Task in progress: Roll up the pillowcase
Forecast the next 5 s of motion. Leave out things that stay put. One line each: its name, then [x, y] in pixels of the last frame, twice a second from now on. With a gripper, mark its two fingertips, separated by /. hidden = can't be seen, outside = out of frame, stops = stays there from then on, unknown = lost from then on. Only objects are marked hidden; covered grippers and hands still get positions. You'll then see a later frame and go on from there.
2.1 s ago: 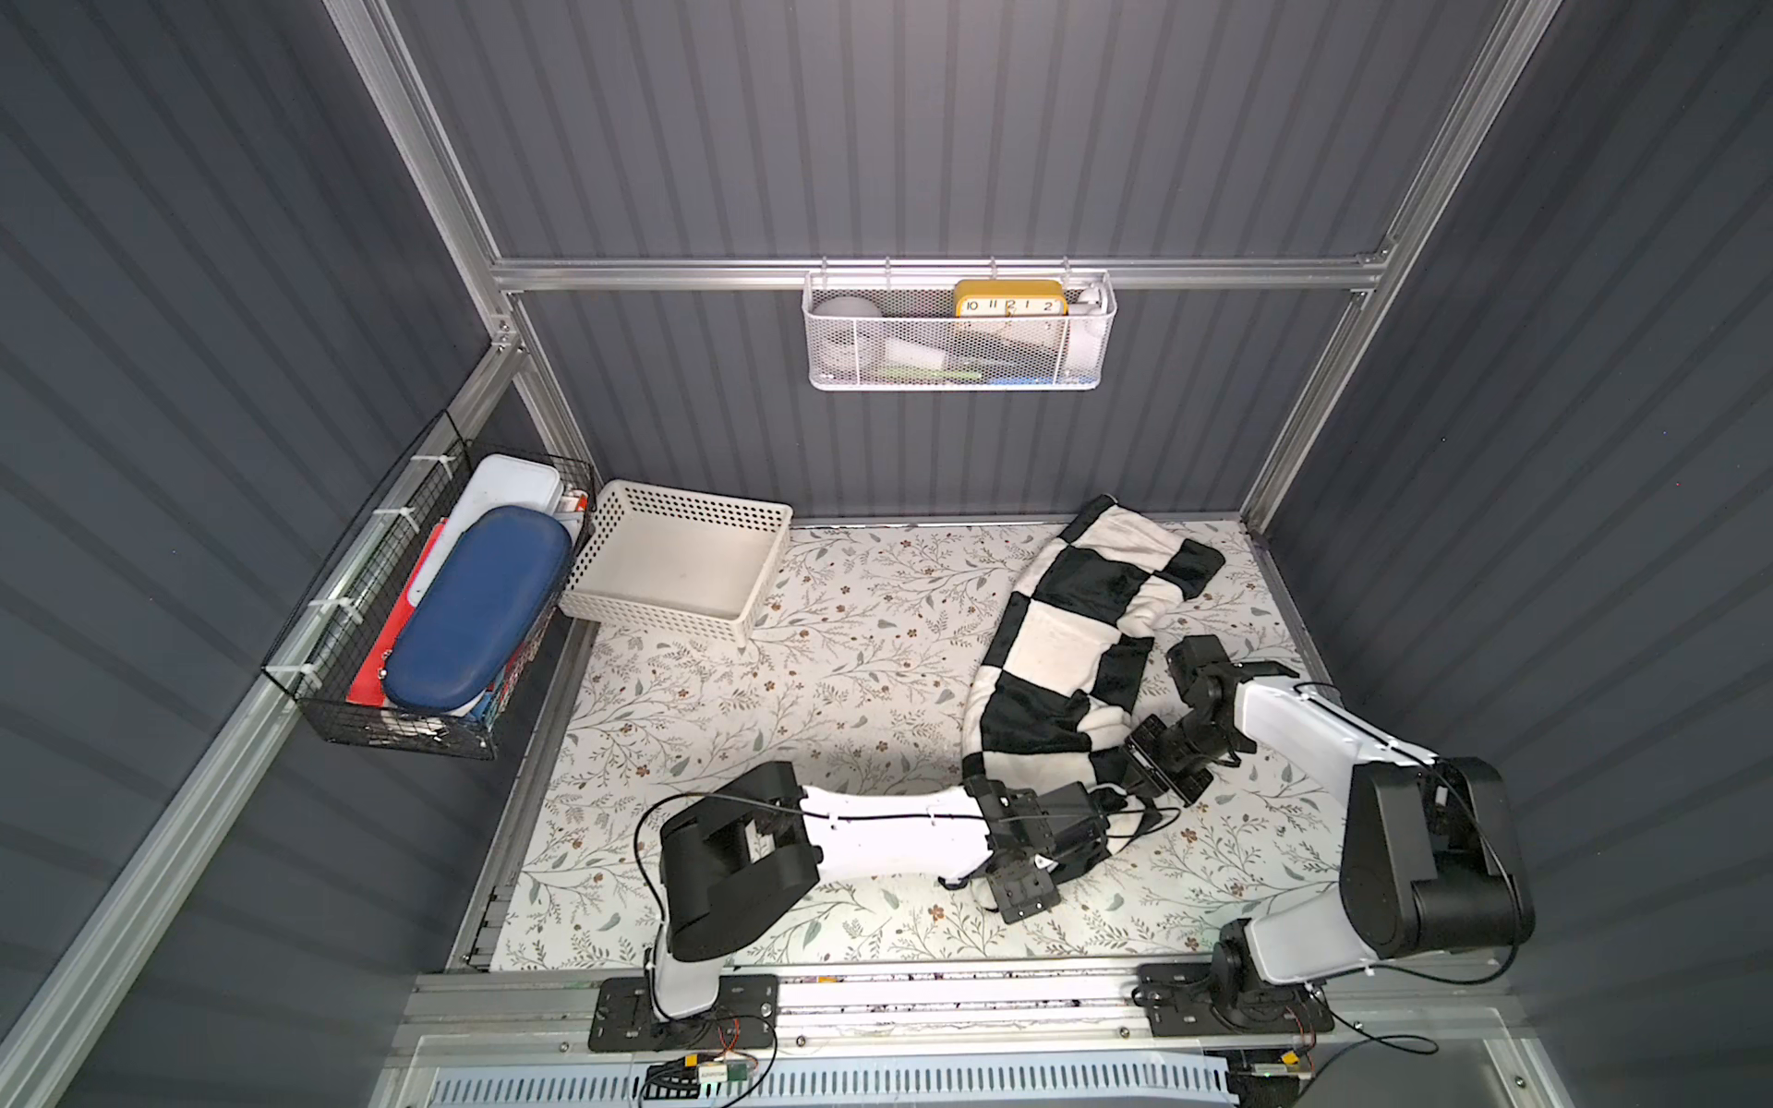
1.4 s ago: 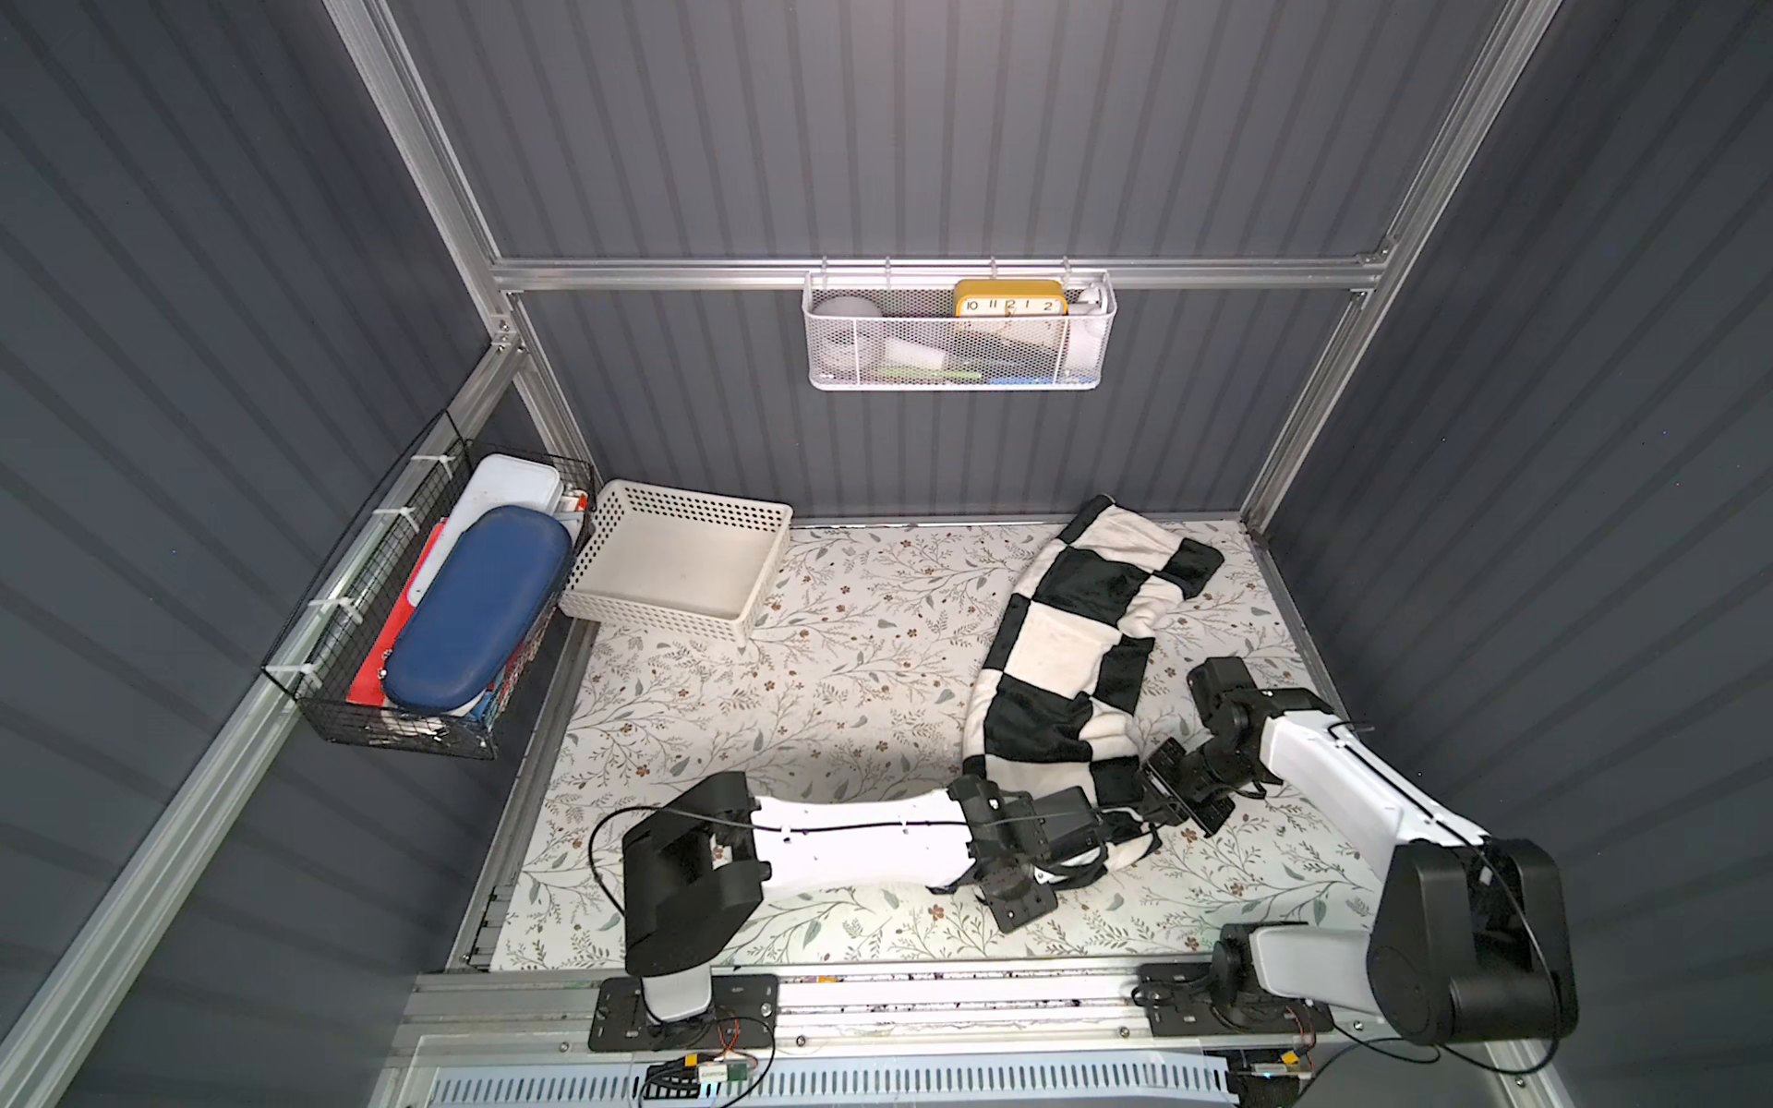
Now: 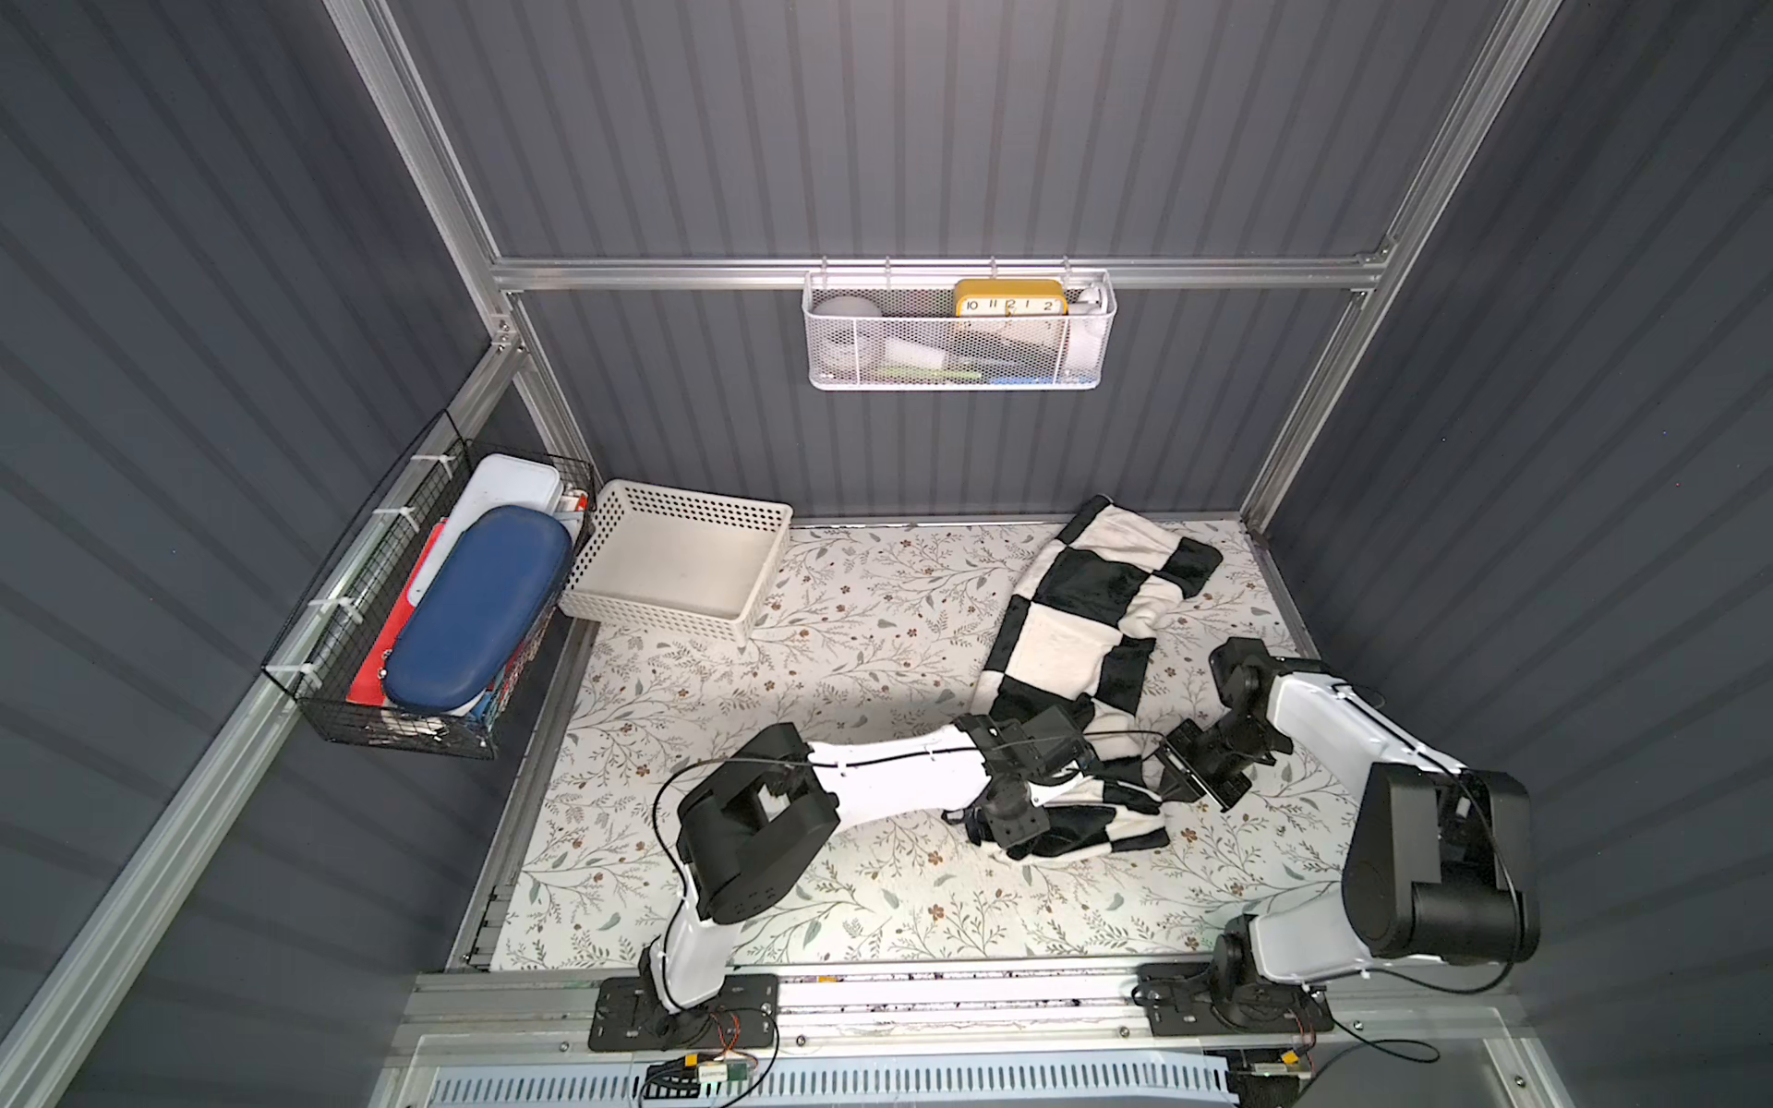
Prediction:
robot's left gripper: [1012, 795]/[1021, 818] [996, 751]/[1015, 788] [987, 735]/[1012, 777] [975, 695]/[1015, 735] [943, 701]/[989, 737] [942, 688]/[988, 724] [954, 710]/[995, 748] [968, 729]/[1005, 768] [980, 748]/[1013, 791] [987, 746]/[1020, 789] [1026, 744]/[1057, 785]
robot's right gripper: [1157, 797]/[1158, 798] [1144, 762]/[1171, 793] [1143, 816]/[1171, 857] [1113, 819]/[1139, 859] [1083, 823]/[1091, 834] [1117, 879]/[1120, 883] [1137, 881]/[1140, 884] [1134, 820]/[1137, 824] [1122, 788]/[1124, 792] [1123, 750]/[1135, 772] [1134, 735]/[1146, 757]

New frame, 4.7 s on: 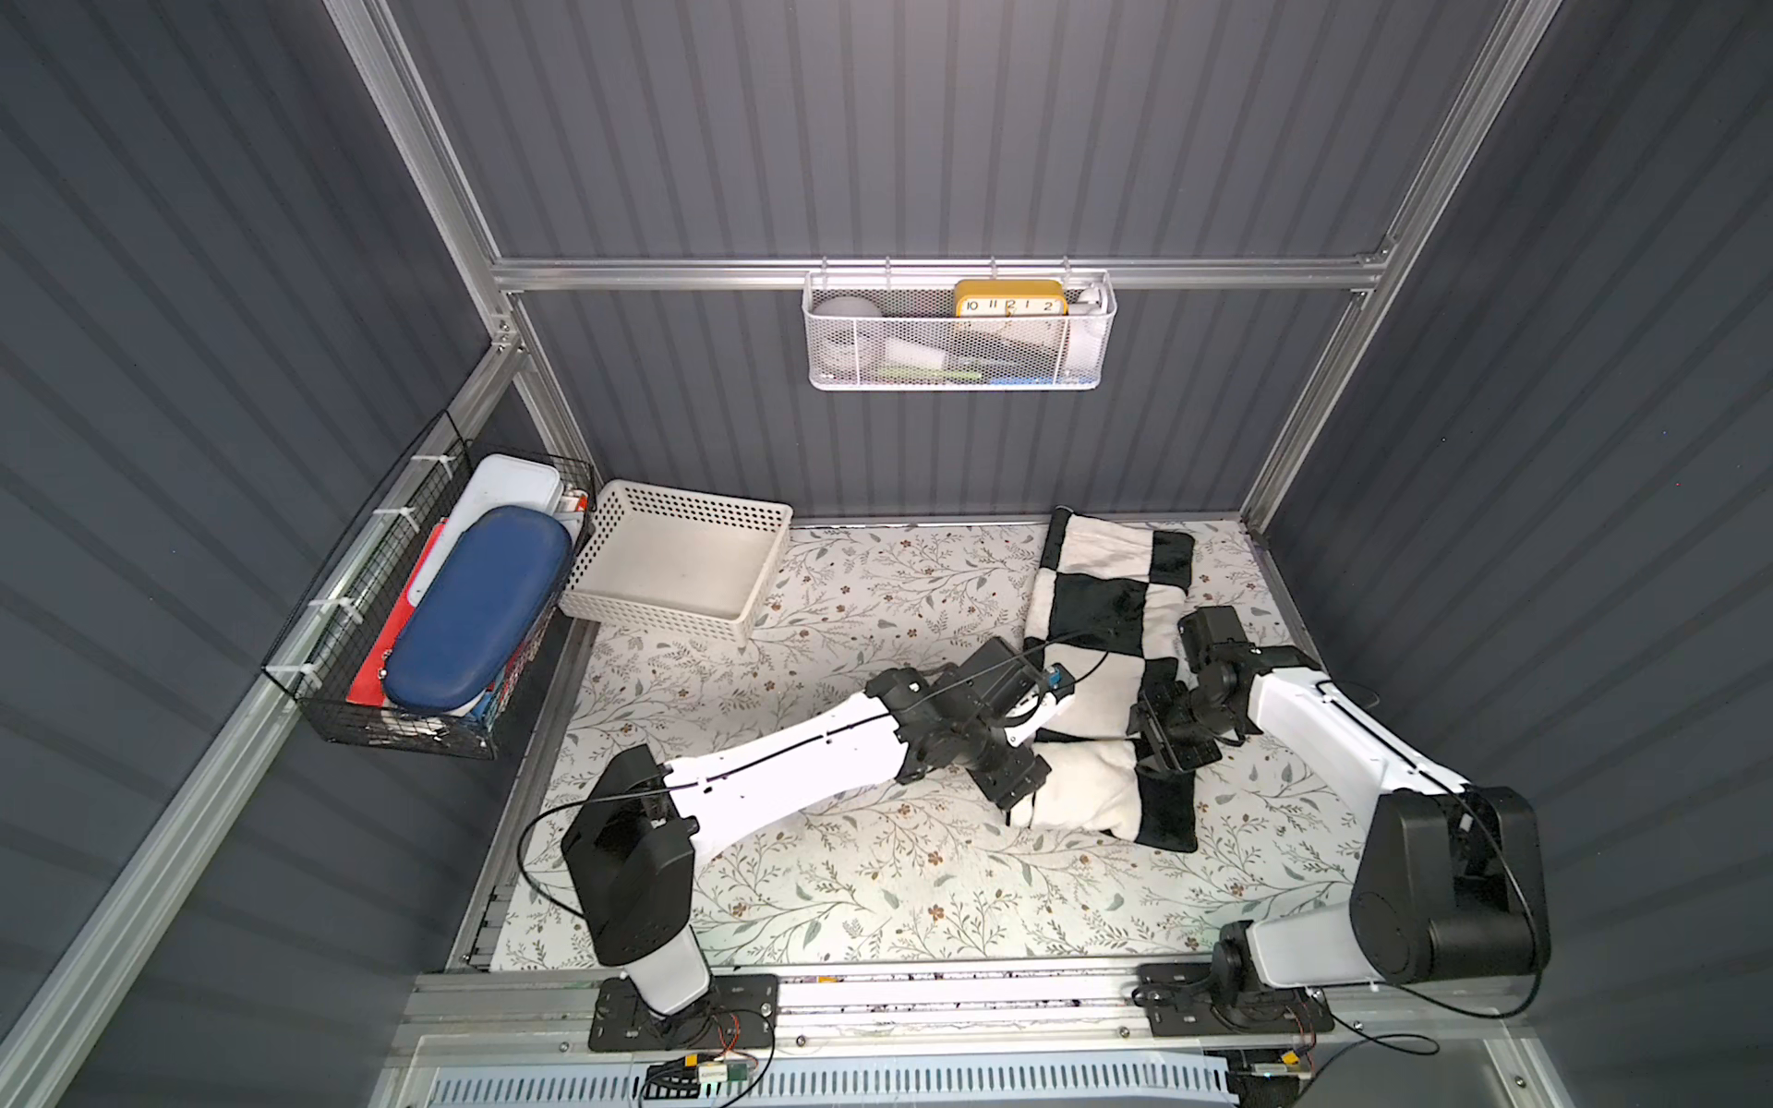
robot's left gripper: [1005, 737]/[1038, 781] [1028, 752]/[1053, 787] [1040, 708]/[1063, 737] [1019, 708]/[1051, 748] [956, 687]/[999, 724] [952, 701]/[994, 737] [951, 693]/[994, 729] [953, 706]/[994, 741] [971, 730]/[1006, 766] [975, 728]/[1010, 763] [1014, 699]/[1049, 736]
robot's right gripper: [1129, 733]/[1143, 760] [1141, 747]/[1148, 759] [1148, 742]/[1167, 767] [1134, 711]/[1164, 756] [1114, 795]/[1142, 849] [1104, 789]/[1125, 842] [1118, 801]/[1120, 806] [1142, 858]/[1144, 862] [1143, 798]/[1145, 803] [1140, 741]/[1148, 767] [1125, 709]/[1134, 737]

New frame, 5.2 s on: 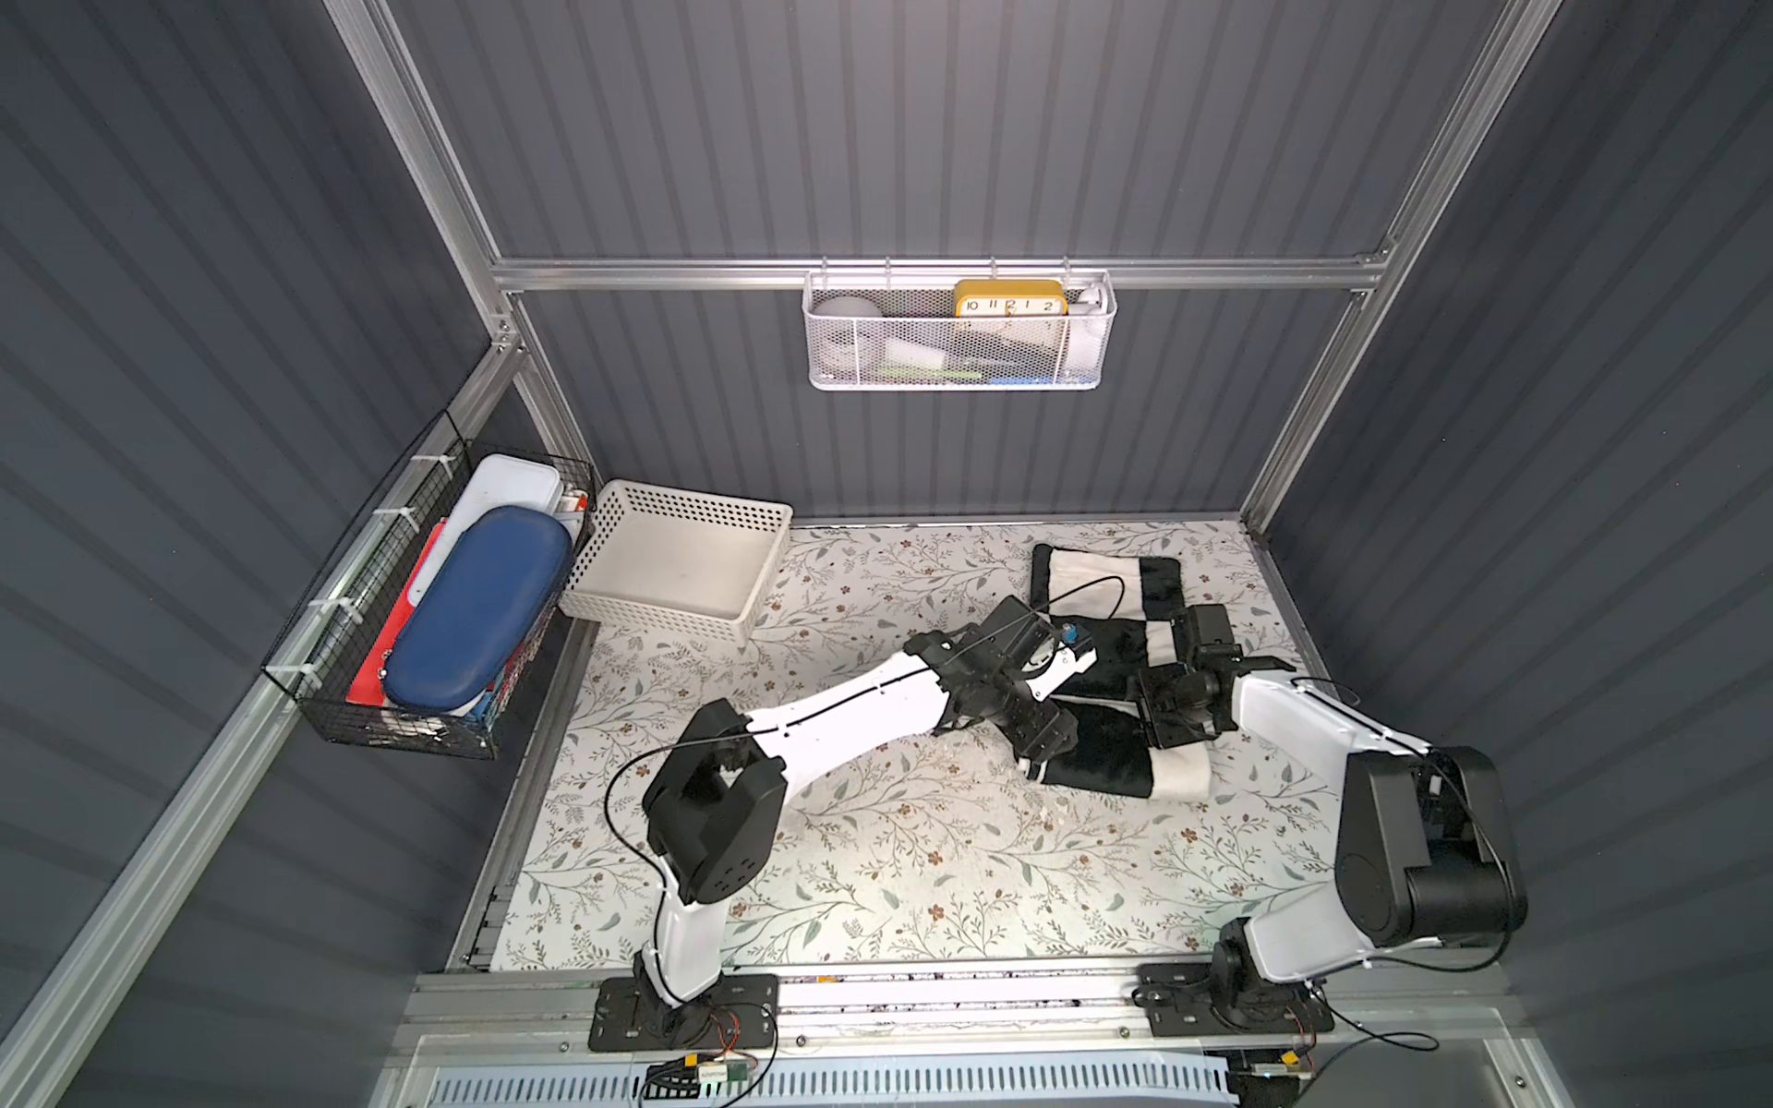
black and white checkered pillowcase: [1111, 673] [1108, 670] [1108, 670] [1108, 670] [1108, 670] [1108, 671] [1105, 685] [1091, 731] [1096, 717] [1097, 708] [1101, 698]
robot's left gripper: [1038, 706]/[1070, 742] [1053, 716]/[1086, 741] [1041, 726]/[1072, 748] [1040, 720]/[1072, 743] [1040, 725]/[1072, 747] [1039, 726]/[1072, 747] [1011, 697]/[1053, 721] [1004, 690]/[1045, 714] [1000, 702]/[1039, 726] [974, 685]/[1018, 708] [947, 643]/[995, 660]
robot's right gripper: [1131, 698]/[1141, 729] [1128, 685]/[1141, 715] [1156, 652]/[1171, 691] [1137, 754]/[1158, 805] [1120, 751]/[1143, 801] [1124, 747]/[1138, 781] [1130, 786]/[1134, 795] [1135, 809]/[1140, 819] [1125, 750]/[1134, 766] [1119, 723]/[1133, 747] [1125, 693]/[1140, 722]

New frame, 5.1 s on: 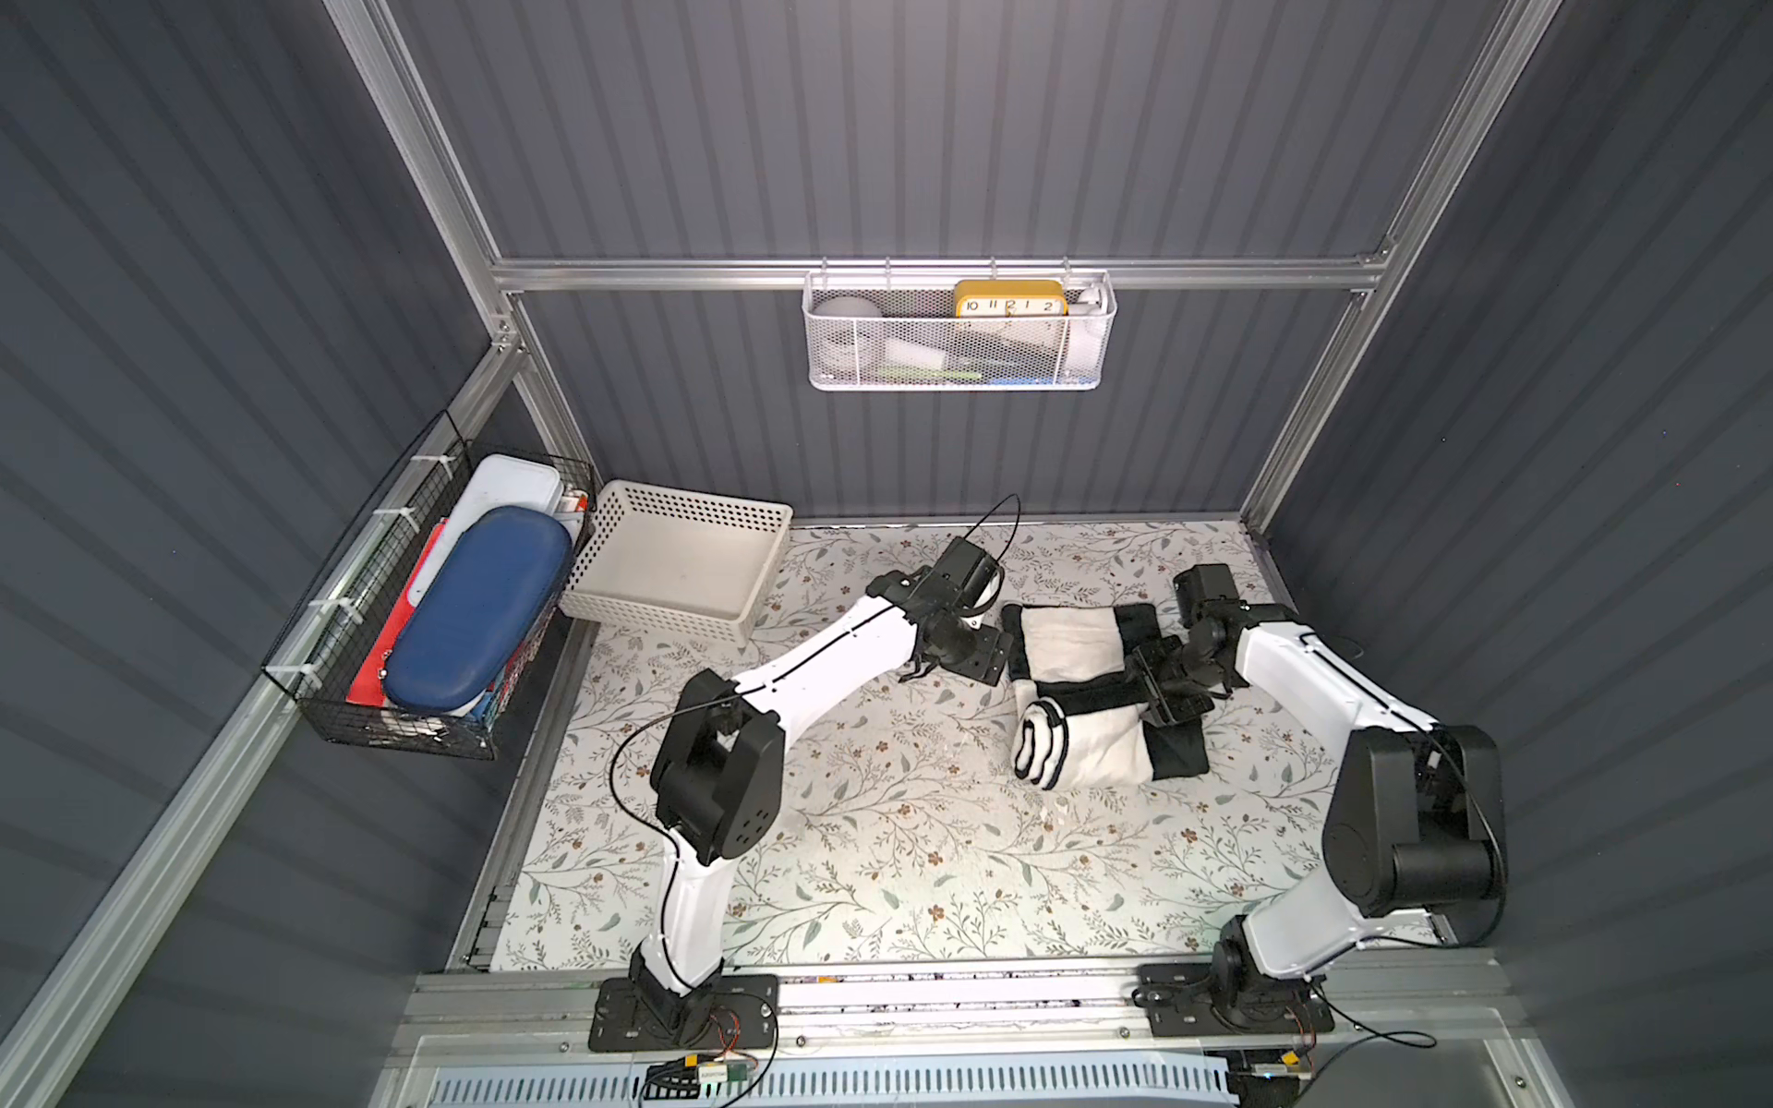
black and white checkered pillowcase: [1103, 695] [1103, 692] [1104, 688] [1105, 681] [1103, 681] [1103, 681] [1101, 681] [1099, 680] [1092, 698] [1088, 727] [1090, 738]
robot's left gripper: [950, 649]/[998, 666] [1002, 652]/[1048, 678] [1076, 699]/[1082, 705] [1061, 665]/[1070, 671] [1066, 673]/[1075, 678] [1066, 678]/[1074, 683] [1063, 676]/[1072, 681] [1065, 683]/[1074, 687] [1054, 680]/[1074, 691] [1051, 683]/[1073, 696] [1035, 709]/[1051, 717]
robot's right gripper: [1126, 683]/[1142, 714] [1121, 672]/[1133, 705] [1126, 658]/[1136, 689] [1126, 648]/[1136, 682] [1147, 615]/[1160, 657] [1126, 721]/[1148, 774] [1106, 713]/[1129, 761] [1105, 706]/[1125, 745] [1112, 717]/[1116, 729] [1139, 784]/[1149, 801] [1102, 717]/[1116, 736]

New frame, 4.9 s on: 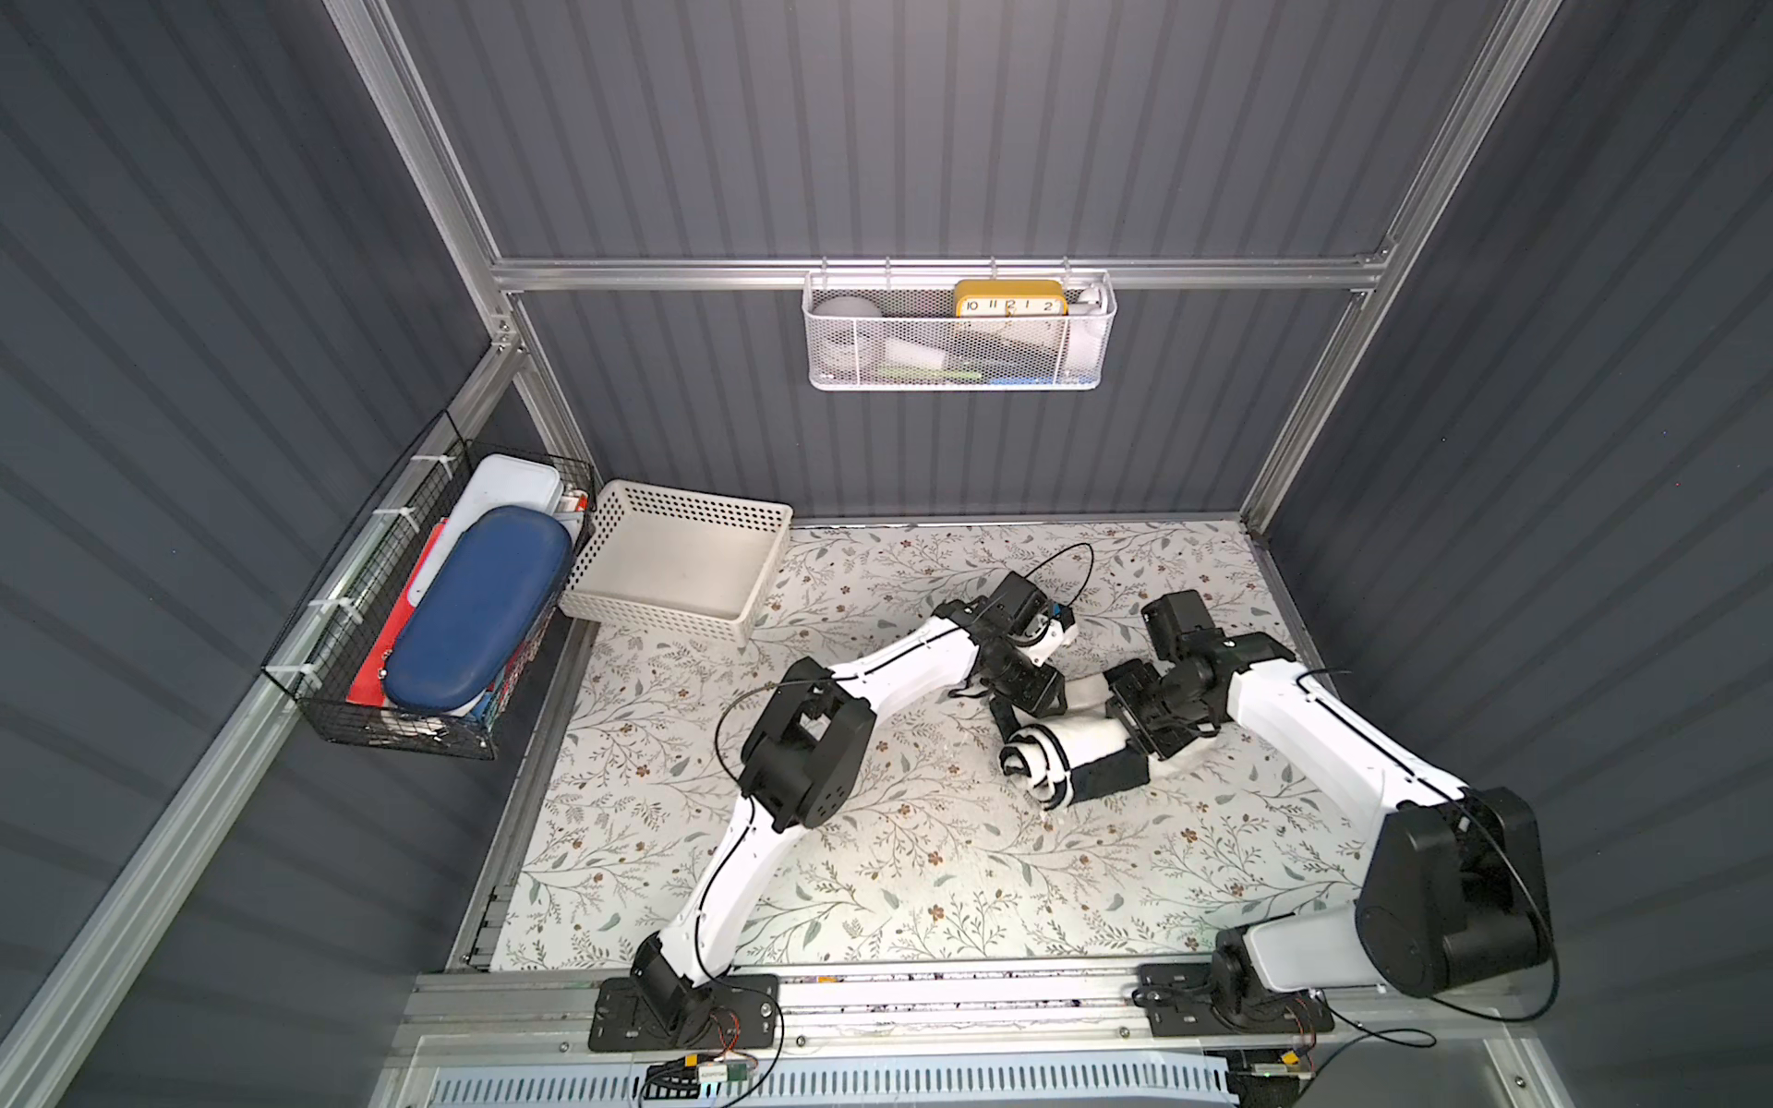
black and white checkered pillowcase: [1091, 740] [1086, 734] [1080, 712] [1070, 695] stops
robot's left gripper: [1044, 700]/[1062, 711] [959, 658]/[993, 669] [940, 633]/[977, 643] [1005, 592]/[1038, 604] [1031, 689]/[1053, 698] [1033, 685]/[1051, 692] [1021, 648]/[1058, 662] [890, 541]/[948, 554] [762, 547]/[820, 557] [728, 609]/[778, 615] [826, 616]/[835, 617]
robot's right gripper: [1107, 720]/[1121, 739] [1086, 693]/[1106, 717] [1068, 657]/[1091, 687] [1058, 646]/[1078, 673] [1068, 651]/[1086, 678] [1080, 659]/[1096, 684] [1100, 630]/[1119, 662] [1124, 638]/[1147, 677] [1099, 678]/[1125, 716] [1095, 684]/[1121, 718] [1111, 705]/[1147, 752]

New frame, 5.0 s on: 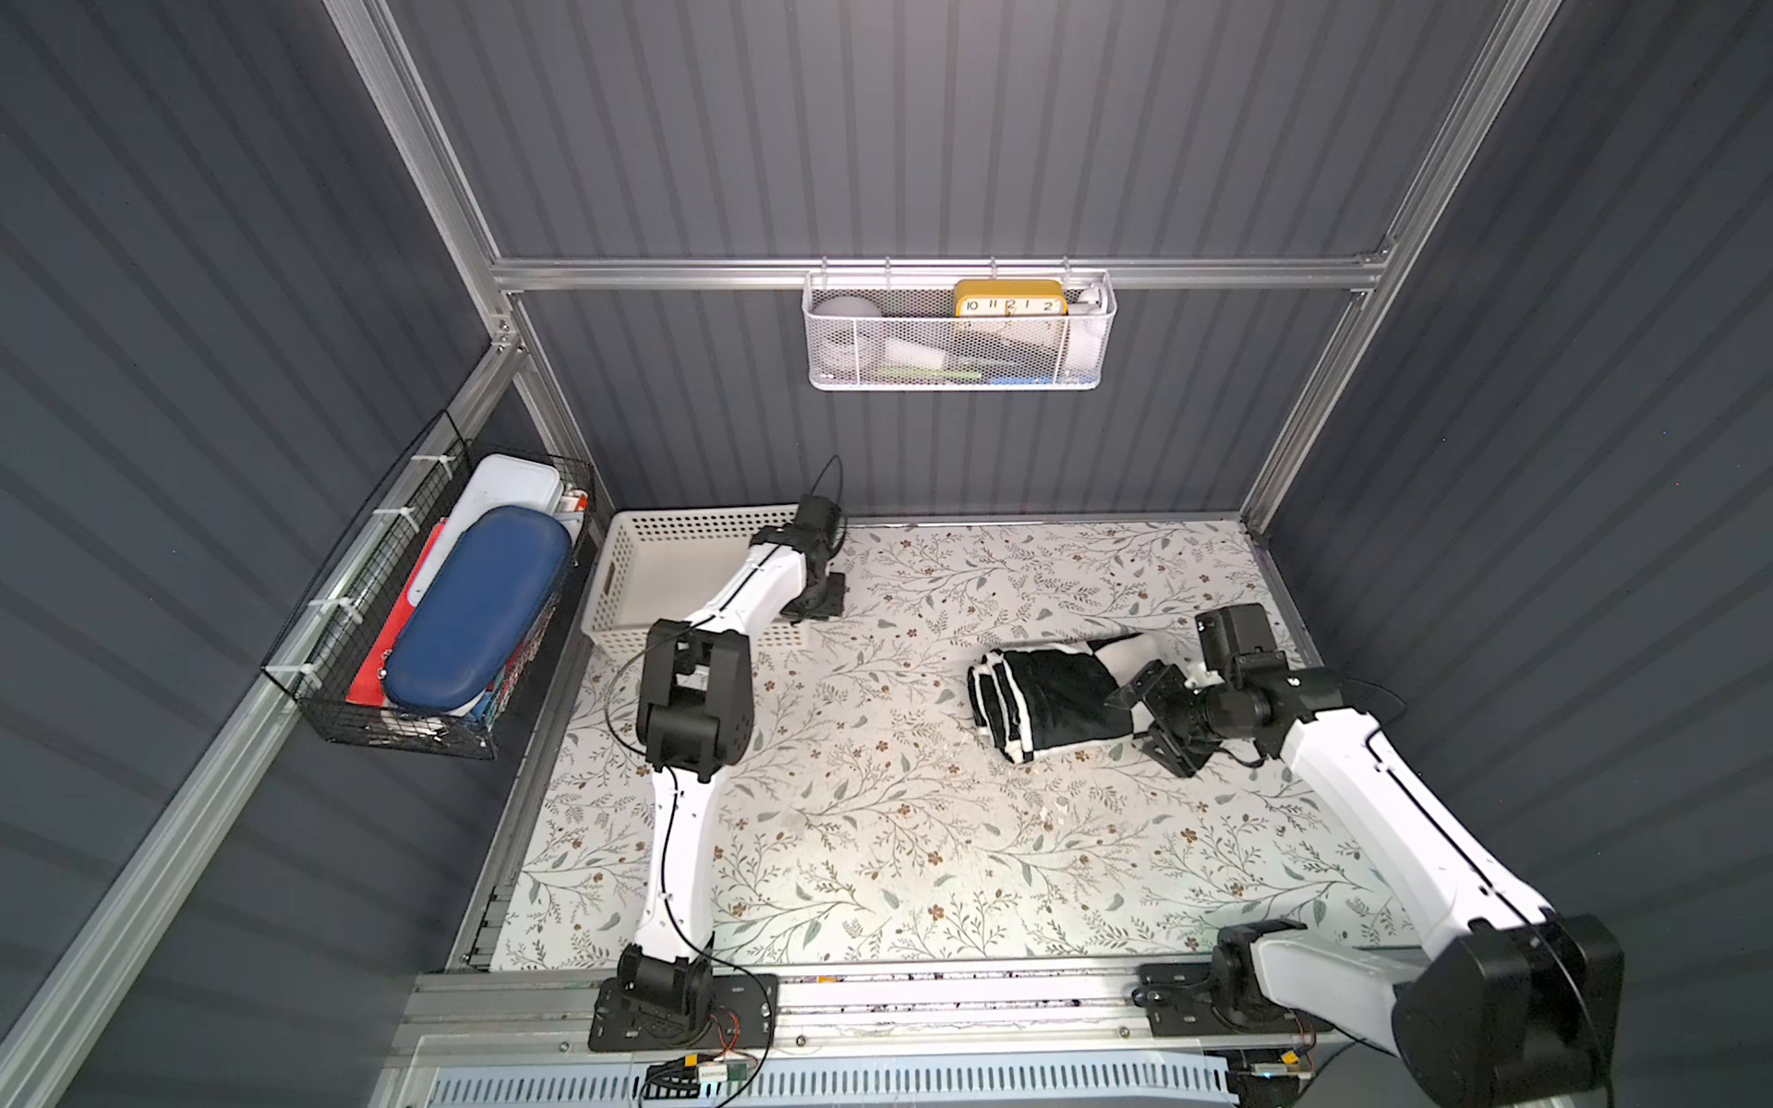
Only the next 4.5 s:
black and white checkered pillowcase: [1072, 695] [1072, 695] [1072, 695] [1064, 684] [1067, 682] [1067, 684] [1080, 648] [978, 596] [904, 626] [848, 659]
white perforated plastic basket: [698, 576] [817, 582] [826, 593] [856, 618] [856, 665] stops
robot's left gripper: [814, 613]/[823, 614] [924, 648]/[930, 648] [937, 650]/[943, 649] [967, 664]/[974, 661] [959, 711]/[1011, 677] [924, 633]/[978, 604] [887, 633]/[942, 607] [820, 610]/[878, 580] [787, 608]/[850, 578] [785, 622]/[848, 592]
robot's right gripper: [1108, 702]/[1144, 746] [1114, 711]/[1153, 769] [1100, 690]/[1133, 747] [1090, 671]/[1122, 725] [1087, 667]/[1105, 701] [1100, 667]/[1113, 689] [1119, 625]/[1126, 647] [1017, 566]/[1025, 586] [890, 546]/[899, 563] [872, 630]/[882, 645]

